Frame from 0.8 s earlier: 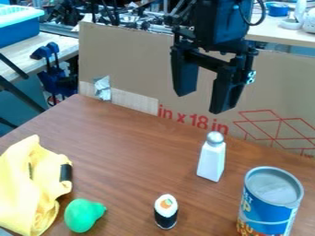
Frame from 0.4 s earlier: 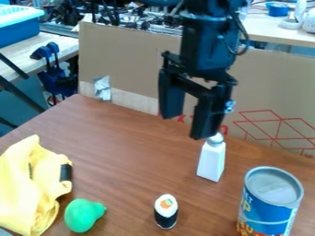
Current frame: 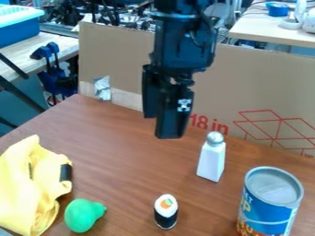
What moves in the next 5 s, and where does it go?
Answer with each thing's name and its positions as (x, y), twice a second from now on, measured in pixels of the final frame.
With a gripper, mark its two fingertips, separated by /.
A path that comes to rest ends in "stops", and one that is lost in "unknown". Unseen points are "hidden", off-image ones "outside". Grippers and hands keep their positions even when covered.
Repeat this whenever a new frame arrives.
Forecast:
green toy pear: (84, 215) (84, 215) (84, 215) (84, 215) (84, 215) (84, 216) (84, 216) (103, 214) (135, 211) (165, 221) hidden
black robot gripper: (154, 116)/(169, 136) (117, 136)/(131, 158) (93, 150)/(111, 173) (80, 157)/(97, 179) (64, 177)/(78, 200) (63, 196)/(73, 220) (69, 209)/(80, 234) (91, 210)/(105, 234) (122, 209)/(141, 234) (152, 222)/(175, 234) outside

